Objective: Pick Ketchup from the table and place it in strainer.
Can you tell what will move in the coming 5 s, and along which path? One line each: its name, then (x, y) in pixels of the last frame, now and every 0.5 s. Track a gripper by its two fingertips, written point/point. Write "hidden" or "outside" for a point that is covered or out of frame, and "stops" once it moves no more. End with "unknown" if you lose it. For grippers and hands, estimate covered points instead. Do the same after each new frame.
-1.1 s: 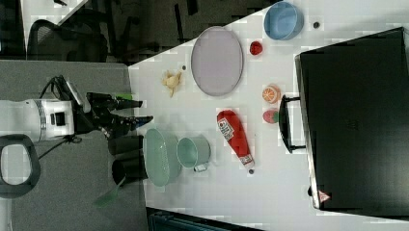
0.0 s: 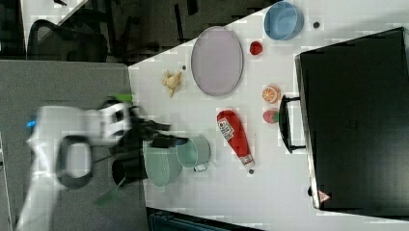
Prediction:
red ketchup bottle: (235, 136) (235, 136) (234, 136) (233, 135) (216, 135) (182, 135) (148, 135) (136, 151) (140, 159) (161, 156) (162, 157)
black robot gripper: (171, 128)/(189, 140) (209, 131)/(216, 133) (218, 120)/(227, 121) (228, 127)/(239, 128) (219, 130)/(229, 132) (187, 130)/(195, 131) (155, 130)/(162, 130) (143, 147)/(148, 149) (143, 158)/(147, 161) (154, 158)/(158, 163) (148, 155)/(159, 161)

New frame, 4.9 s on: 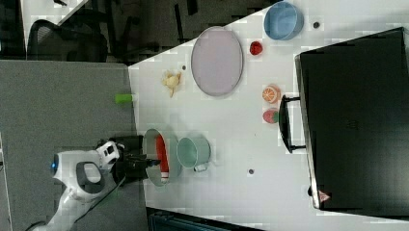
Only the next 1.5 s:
black robot gripper: (151, 157)/(160, 162) (150, 147)/(161, 162) (153, 137)/(164, 162) (154, 131)/(166, 163)

